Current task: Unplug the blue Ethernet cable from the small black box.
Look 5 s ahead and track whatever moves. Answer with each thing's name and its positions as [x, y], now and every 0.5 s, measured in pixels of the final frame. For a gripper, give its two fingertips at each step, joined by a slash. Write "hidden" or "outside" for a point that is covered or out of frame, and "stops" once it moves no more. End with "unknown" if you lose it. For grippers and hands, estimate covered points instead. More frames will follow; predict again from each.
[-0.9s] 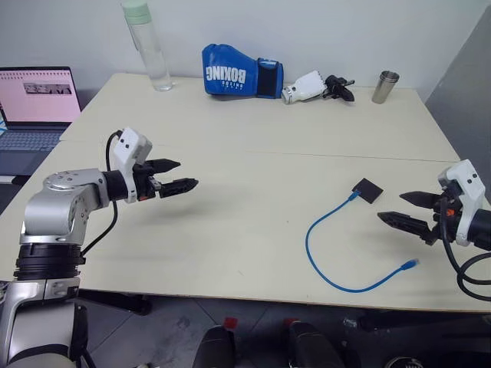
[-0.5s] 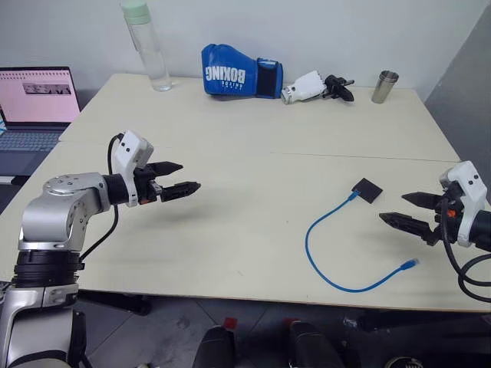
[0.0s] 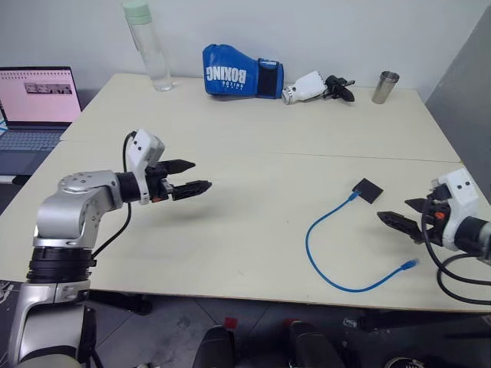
small black box: [367, 190] hidden hidden hidden hidden [315, 152] [288, 151] [280, 144] [280, 145] [281, 148] [283, 149]
blue Ethernet cable: [349, 251] [349, 251] [349, 251] [350, 252] [356, 253] [374, 254] [363, 246] [357, 245] stops
left gripper: [196, 164]/[212, 184] [228, 171]/[240, 197] [249, 177]/[258, 205] [248, 176]/[257, 204] [247, 171]/[258, 198] [246, 150]/[257, 171] [268, 140]/[281, 161] [279, 142]/[286, 156] [282, 145]/[286, 156] [283, 148]/[287, 157] [285, 149]/[288, 157]
right gripper: [404, 201]/[377, 213] [384, 200]/[355, 203] [369, 199]/[339, 195] [360, 199]/[345, 192] [353, 192]/[348, 190] [334, 165]/[331, 169] [304, 153]/[305, 161] [296, 146]/[297, 153] [302, 141]/[300, 153] [310, 136]/[306, 155] [305, 141]/[301, 158]

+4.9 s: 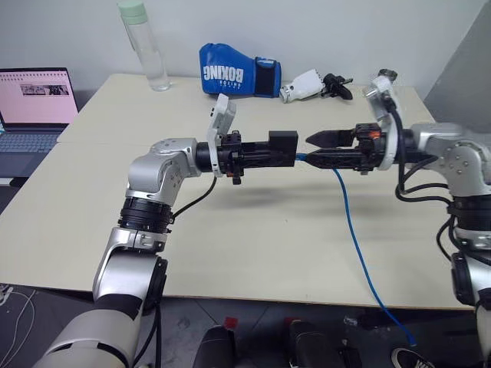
small black box: [283, 149] [283, 148] [281, 146] [281, 146] [282, 147] [274, 148] [267, 148] [253, 145] [233, 138] [213, 139] [200, 163]
blue Ethernet cable: [357, 242] [356, 241] [354, 240] [351, 239] [353, 240] [360, 255] [367, 269] stops
left gripper: [285, 149]/[288, 157] [284, 148]/[288, 156] [284, 147]/[287, 155] [283, 147]/[287, 154] [284, 148]/[287, 156] [277, 148]/[280, 156] [269, 149]/[273, 157] [256, 145]/[260, 153] [236, 138]/[240, 145] [215, 139]/[220, 145] [199, 164]/[207, 169]
right gripper: [305, 140]/[302, 158] [301, 142]/[297, 161] [300, 145]/[294, 161] [298, 148]/[294, 159] [306, 153]/[302, 159] [331, 173]/[328, 178] [356, 193]/[353, 197] [351, 186]/[342, 197] [330, 169]/[318, 191] [309, 158]/[294, 189] [298, 167]/[284, 199]

